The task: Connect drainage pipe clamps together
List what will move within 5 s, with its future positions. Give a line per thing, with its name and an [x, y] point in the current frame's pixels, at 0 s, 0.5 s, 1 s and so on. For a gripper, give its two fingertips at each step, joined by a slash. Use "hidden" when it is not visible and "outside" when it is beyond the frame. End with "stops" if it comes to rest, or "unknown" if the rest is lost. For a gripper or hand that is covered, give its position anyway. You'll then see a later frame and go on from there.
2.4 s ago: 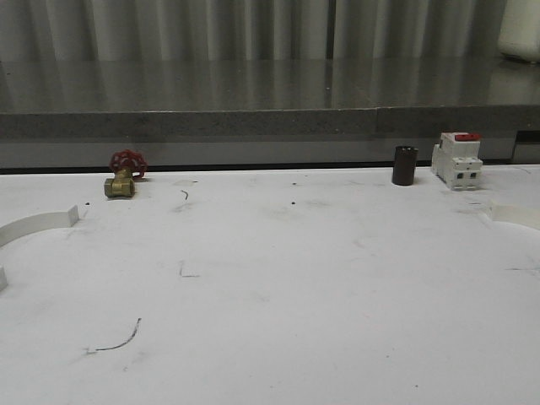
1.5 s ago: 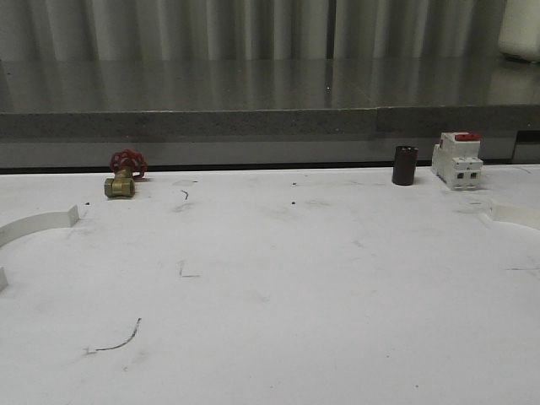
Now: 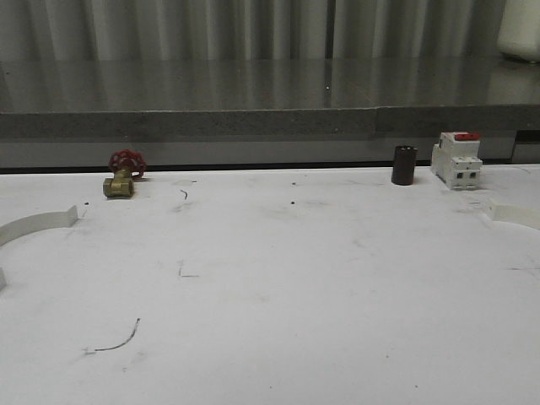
white half-ring pipe clamp: [22, 246] [22, 246] [22, 246] [22, 246] [22, 246] [24, 244] [51, 227] [228, 198] [260, 214] [284, 233] [305, 249]
robot's left gripper: outside outside outside outside/[12, 235] outside/[17, 243] outside/[4, 244] [10, 231]/[22, 232] [190, 189]/[203, 189] [269, 236]/[283, 235] [266, 242]/[283, 242] [269, 192]/[295, 193]

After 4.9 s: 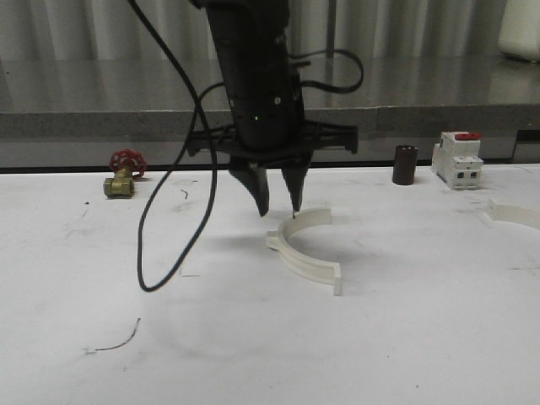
white half-ring pipe clamp: [538, 234] [538, 234] [538, 234] [538, 234] [538, 234] [538, 234] [538, 234] [537, 236] [535, 201] [520, 149] [498, 108]
robot's left gripper: [271, 207]/[295, 207] [183, 41]/[211, 47] outside/[22, 12] outside outside outside stops

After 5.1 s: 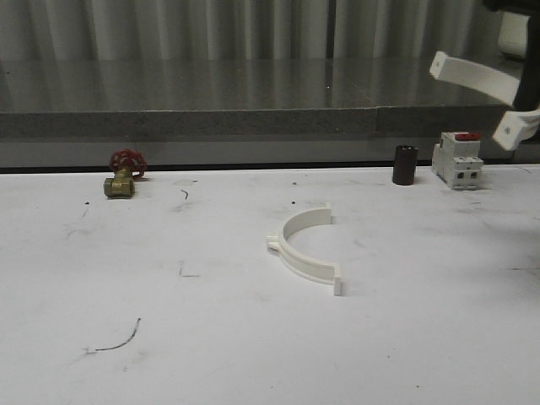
white half-ring pipe clamp: [494, 100] [429, 177] [386, 232] [373, 246] [371, 244] [369, 248] stops
robot's right gripper: [523, 109]/outside [437, 192]/[462, 195] [402, 233]/[426, 237] [392, 245]/[415, 249] [388, 243]/[411, 247] [386, 247]/[409, 252] [378, 239]/[412, 246] [475, 98]/[509, 95] outside outside outside

